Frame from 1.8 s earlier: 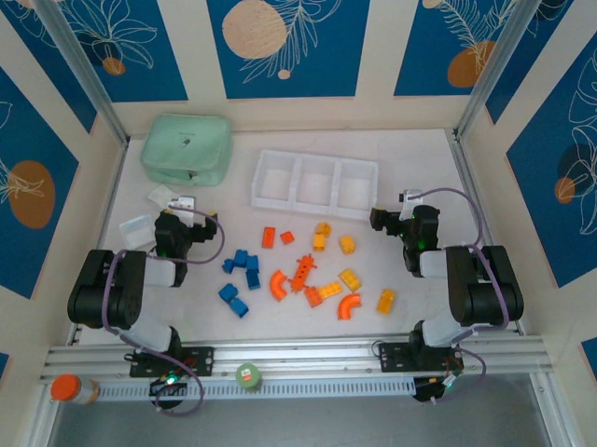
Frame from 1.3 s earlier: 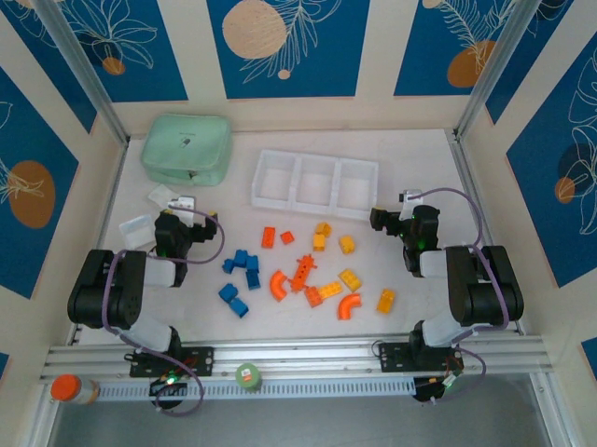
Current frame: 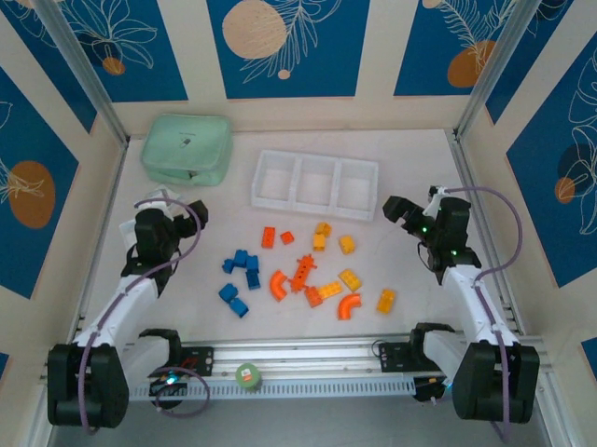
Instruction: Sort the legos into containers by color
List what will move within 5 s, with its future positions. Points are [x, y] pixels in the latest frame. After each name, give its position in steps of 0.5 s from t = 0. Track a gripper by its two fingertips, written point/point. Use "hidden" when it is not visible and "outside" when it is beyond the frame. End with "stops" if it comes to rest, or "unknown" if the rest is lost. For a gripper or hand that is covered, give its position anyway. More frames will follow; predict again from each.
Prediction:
small orange square brick: [287, 237] [287, 237] [287, 237] hidden hidden hidden hidden hidden hidden [279, 187] hidden
robot's left gripper: [169, 215]/[197, 204] [197, 222]/[225, 212] [246, 232]/[275, 231] [278, 234]/[301, 235] [278, 237]/[299, 238] [280, 237]/[300, 238] [284, 239]/[299, 240] [288, 236]/[297, 237] [279, 185]/[287, 185] [271, 177]/[286, 178] [283, 193]/[300, 195]
robot's right gripper: [390, 202]/[414, 214] [358, 217]/[384, 225] [333, 242]/[362, 246] [339, 238]/[368, 244] [342, 236]/[370, 243] [344, 236]/[372, 242] [345, 237]/[373, 244] [345, 237]/[372, 243] [336, 224]/[364, 229] [334, 215]/[362, 221] [338, 221]/[365, 227]

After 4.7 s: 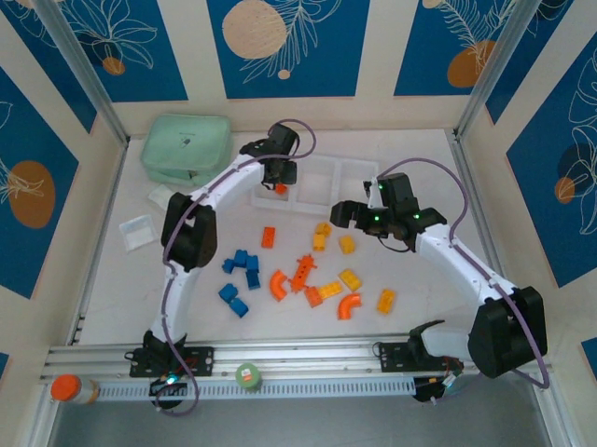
long orange chassis piece with pegs: [302, 273] [302, 273] [302, 273] [302, 273] [302, 270] [299, 255] [281, 195] [277, 181] stops
robot's left gripper: [274, 176]/[290, 177] [291, 219]/[309, 223] [293, 256]/[311, 263] [295, 269]/[311, 276] [296, 273]/[307, 277] [297, 262]/[305, 265] [272, 193]/[281, 194] [268, 173]/[279, 173] [265, 177]/[280, 177] [260, 221]/[277, 222] [260, 238]/[278, 240]
robot's right gripper: [335, 217]/[363, 223] [338, 234]/[365, 240] [339, 258]/[364, 266] [338, 257]/[363, 266] [338, 257]/[363, 266] [337, 248]/[362, 255] [328, 231]/[353, 237] [327, 228]/[353, 234] [330, 228]/[356, 234] [314, 261]/[340, 260] [306, 265]/[332, 261]

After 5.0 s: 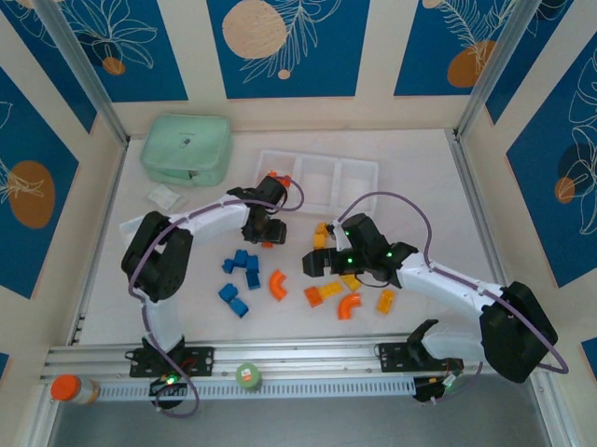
orange rectangular brick: [269, 237] [269, 237] [269, 237] hidden hidden hidden hidden [281, 168] stops
robot's left gripper: [260, 237]/[278, 239] [260, 240]/[275, 242] [263, 239]/[273, 240] [268, 204]/[277, 205] [269, 172]/[281, 172] [264, 181]/[279, 181] [261, 227]/[279, 229] [264, 273]/[283, 274] [266, 284]/[286, 283] [269, 287]/[284, 286] [269, 285]/[280, 285]
robot's right gripper: [306, 265]/[332, 261] [309, 266]/[335, 263] [314, 260]/[340, 258] [321, 237]/[346, 238] [324, 224]/[348, 225] [324, 225]/[348, 227] [315, 256]/[339, 254] [309, 272]/[333, 268] [312, 270]/[336, 267] stops

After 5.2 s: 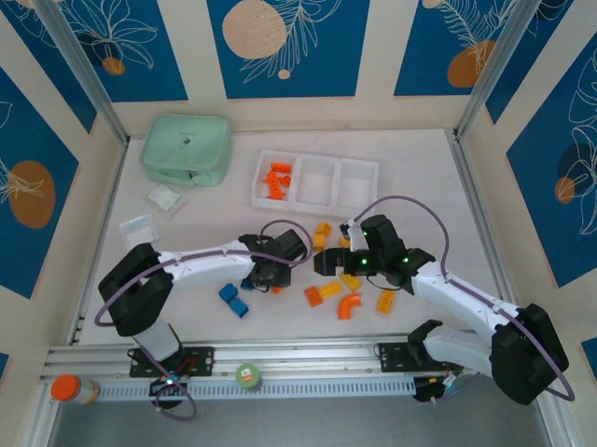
orange curved piece: [276, 279] [274, 202] [278, 178] stops
robot's left gripper: [269, 278]/[280, 278] [267, 201]/[277, 201] [268, 172]/[279, 172] [264, 170]/[280, 170] [268, 218]/[287, 217] [284, 262]/[306, 260] [296, 287]/[320, 284] [294, 293]/[318, 293] [287, 299]/[307, 299] [293, 302]/[306, 302] [292, 297]/[302, 297]
robot's right gripper: [315, 263]/[339, 262] [323, 227]/[347, 230] [328, 215]/[352, 221] [327, 214]/[352, 220] [328, 235]/[352, 241] [332, 256]/[355, 262] [340, 254]/[363, 261] [343, 253]/[365, 261] [343, 252]/[364, 260] stops

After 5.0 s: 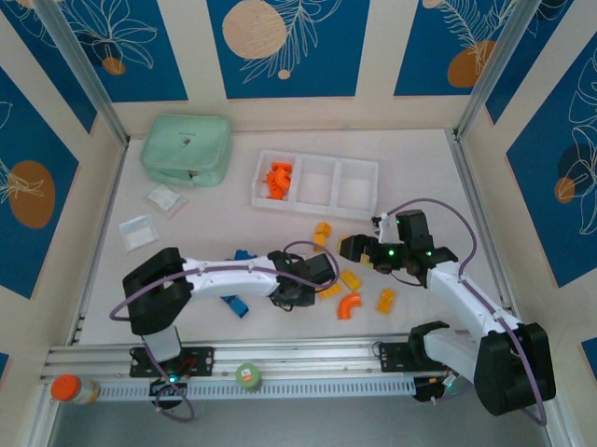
orange curved piece: [348, 305] [348, 305] [348, 305] [348, 305] [348, 305] [348, 305] [348, 305] [348, 305] [347, 304] [337, 293] [306, 252]
robot's left gripper: [292, 297]/[302, 297] [274, 239]/[283, 238] [273, 177]/[281, 177] [267, 176]/[283, 175] [292, 218]/[311, 221] [313, 266]/[332, 273] [326, 300]/[345, 307] [335, 306]/[356, 313] [335, 310]/[350, 316] [332, 308]/[342, 312] [291, 254]/[302, 255]
robot's right gripper: [339, 251]/[360, 259] [332, 239]/[353, 245] [332, 227]/[354, 234] [333, 226]/[355, 233] [341, 236]/[365, 244] [349, 261]/[373, 273] [359, 270]/[384, 286] [369, 260]/[392, 280] [371, 258]/[392, 277] [369, 256]/[390, 276] [354, 240]/[377, 255]

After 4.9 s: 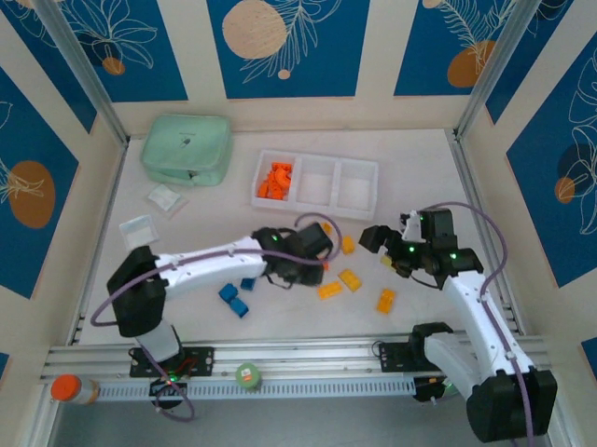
orange curved piece: [315, 269] [269, 183] [274, 174] stops
robot's left gripper: [304, 275]/[315, 277] [262, 192]/[273, 190] [260, 173]/[278, 170] [265, 201]/[287, 199] [275, 249]/[304, 250] [279, 259]/[309, 258] [279, 258]/[308, 256] [278, 258]/[308, 256] [261, 237]/[291, 233] [244, 224]/[274, 218] [244, 230]/[274, 226]
robot's right gripper: [361, 242]/[382, 258] [339, 231]/[363, 244] [338, 226]/[363, 238] [339, 245]/[368, 253] [335, 266]/[363, 269] [338, 278]/[360, 277] [345, 285]/[363, 284] [349, 281]/[359, 281] [325, 229]/[334, 228] [311, 188]/[327, 186] [313, 206]/[333, 203]

